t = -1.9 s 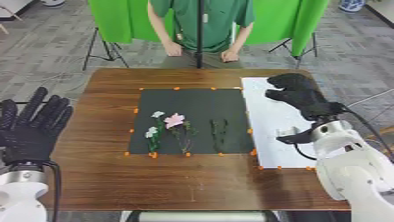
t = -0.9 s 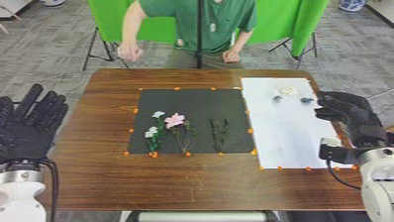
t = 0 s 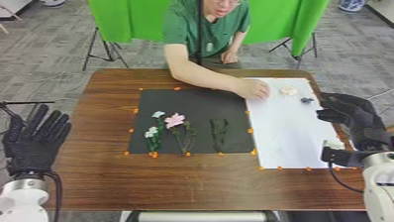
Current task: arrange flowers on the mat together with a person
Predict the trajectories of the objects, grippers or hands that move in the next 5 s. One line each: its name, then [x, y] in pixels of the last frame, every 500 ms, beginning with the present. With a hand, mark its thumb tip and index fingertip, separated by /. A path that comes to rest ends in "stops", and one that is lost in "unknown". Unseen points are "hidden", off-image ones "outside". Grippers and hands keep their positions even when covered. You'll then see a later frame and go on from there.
left robot hand: [16, 115]/[44, 105] [23, 122]/[49, 112] [26, 120]/[52, 111] [29, 118]/[55, 109] [33, 115]/[58, 107] [37, 114]/[62, 106] [44, 117]/[69, 109] [51, 120]/[75, 112] stops
right robot hand: [316, 115]/[320, 95] [315, 114]/[318, 94] [308, 113]/[312, 93] [305, 111]/[308, 91] [306, 110]/[311, 87] [305, 109]/[310, 87] [302, 108]/[303, 93] [300, 107]/[296, 99] [301, 108]/[300, 97] [303, 108]/[303, 95] [304, 109]/[305, 97]
human hand on the left: [263, 96]/[268, 96] [193, 118]/[203, 120] [176, 76]/[179, 80] [165, 43]/[162, 50] [174, 50]/[171, 56] [179, 55]/[176, 60] [179, 55]/[176, 60] [179, 55]/[177, 60] [179, 56]/[177, 61] [180, 56]/[177, 61] [175, 49]/[173, 57]
human hand on the right: [222, 58]/[223, 63] [220, 58]/[222, 63] [220, 58]/[222, 63] [220, 57]/[222, 62] [221, 55]/[223, 61] [219, 56]/[219, 62] [211, 62]/[210, 66] [204, 67]/[201, 70] [203, 67]/[200, 70] [202, 66]/[199, 70] [198, 65]/[194, 69]

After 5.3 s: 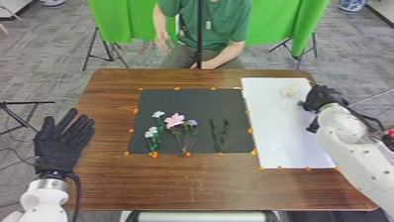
dark blue flower: [303, 104] [289, 89] [264, 100] [239, 111] [219, 120] stops
left robot hand: [49, 117]/[74, 109] [46, 117]/[71, 109] [45, 116]/[70, 108] [45, 115]/[69, 107] [43, 114]/[67, 106] [38, 113]/[62, 105] [36, 113]/[60, 105] [30, 112]/[56, 104] [21, 109]/[48, 99] [19, 110]/[46, 100] [17, 111]/[44, 101]
right robot hand: [304, 109]/[306, 101] [294, 96]/[292, 88] [269, 106]/[266, 98] [243, 116]/[240, 108] [223, 124]/[219, 115] [222, 125]/[218, 113] [223, 122]/[219, 110] [246, 96]/[245, 80] [284, 82]/[284, 62] [286, 92]/[294, 69] [284, 96]/[291, 72]
human hand on the left: [171, 42]/[169, 53] [163, 43]/[166, 49] [168, 46]/[169, 52] [174, 48]/[172, 54] [178, 50]/[175, 55] [177, 50]/[174, 55] [178, 50]/[175, 55] [176, 51]/[174, 57] [171, 54]/[171, 60] [155, 58]/[155, 65] [195, 72]/[199, 75]
human hand on the right: [195, 65]/[190, 68] [202, 65]/[197, 69] stops

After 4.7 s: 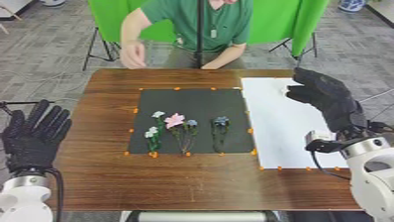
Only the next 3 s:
white daisy: [288, 91] [287, 91] [274, 93] [245, 112] [233, 131] stops
right robot hand: [286, 94]/[294, 71] [282, 97]/[290, 73] [276, 102]/[282, 78] [269, 106]/[275, 82] stops
human hand on the left: [142, 59]/[143, 67] [230, 80]/[237, 81] [269, 97]/[278, 96] [240, 115]/[247, 116] [220, 118]/[227, 119] [201, 84]/[202, 87] [190, 64]/[187, 68]

